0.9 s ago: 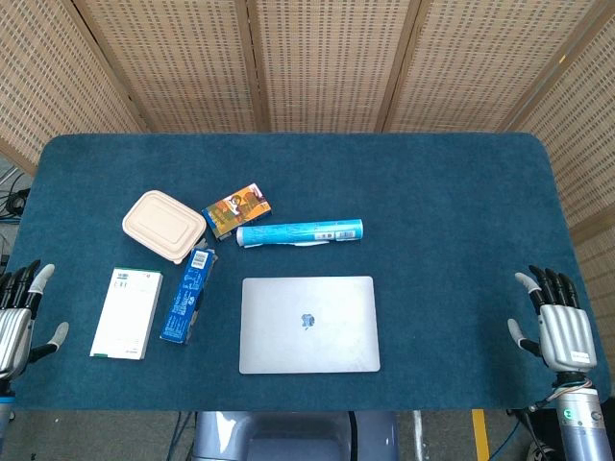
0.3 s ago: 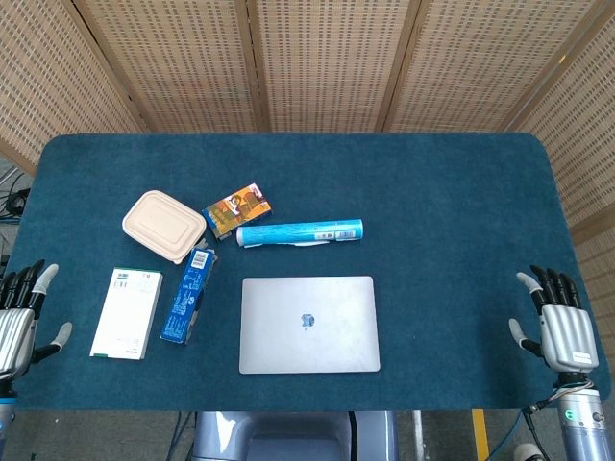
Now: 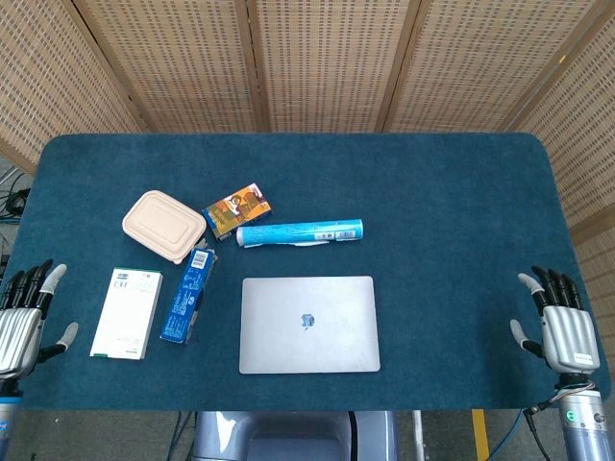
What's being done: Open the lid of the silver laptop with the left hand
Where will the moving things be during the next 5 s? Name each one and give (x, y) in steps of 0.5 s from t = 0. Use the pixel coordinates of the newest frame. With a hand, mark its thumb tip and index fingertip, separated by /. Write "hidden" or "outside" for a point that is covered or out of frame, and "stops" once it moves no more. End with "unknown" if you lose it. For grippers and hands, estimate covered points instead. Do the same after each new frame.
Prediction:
silver laptop: (308, 325) (308, 325) (308, 325) (308, 325) (308, 325) (308, 325) (308, 325) (310, 323) (312, 317) (312, 308) (311, 301)
left hand: (75, 325)/(64, 266) (133, 333)/(142, 272) (210, 355)/(238, 297) (261, 367)/(301, 316) (292, 376)/(335, 330) (305, 378)/(348, 335) (310, 378)/(354, 334) (314, 375)/(356, 333) (319, 367)/(357, 332) (320, 351)/(359, 321) (318, 331)/(359, 301)
right hand: (512, 322)/(520, 275) (513, 323)/(521, 275) (514, 324)/(521, 278) (519, 326)/(526, 279) (525, 327)/(534, 279) (530, 328)/(540, 281) (534, 328)/(544, 281) (537, 329)/(547, 282) (538, 331)/(549, 284) (523, 331)/(529, 284) (498, 334)/(498, 286)

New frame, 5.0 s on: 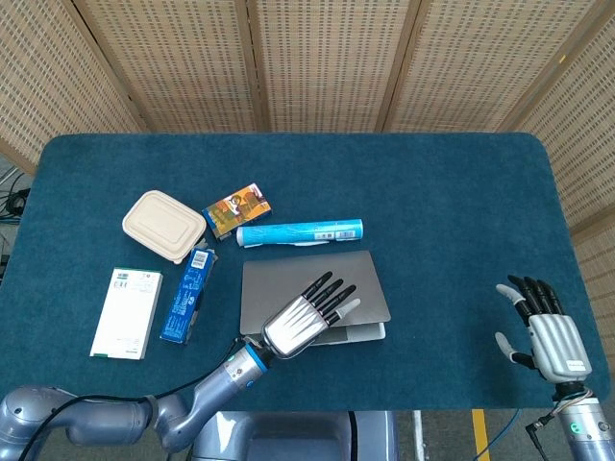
silver laptop: (311, 301) (310, 299) (310, 299) (309, 299) (308, 299) (307, 296) (307, 290) (307, 280) (307, 266) stops
left hand: (318, 331)/(359, 301) (314, 316)/(357, 283) (312, 311)/(354, 278) (308, 306)/(350, 272) (306, 302)/(345, 267) (299, 287)/(335, 250) (288, 258)/(320, 217) (272, 230)/(299, 185) (250, 211)/(272, 161) (255, 229)/(276, 175) (190, 260)/(205, 204)
right hand: (498, 334)/(498, 286) (449, 350)/(437, 303) (407, 360)/(391, 317) (383, 366)/(365, 325) (378, 373)/(357, 334) (376, 376)/(355, 337) (376, 376)/(355, 337) (376, 376)/(355, 337) (377, 376)/(356, 338) (372, 369)/(352, 328) (411, 329)/(397, 286)

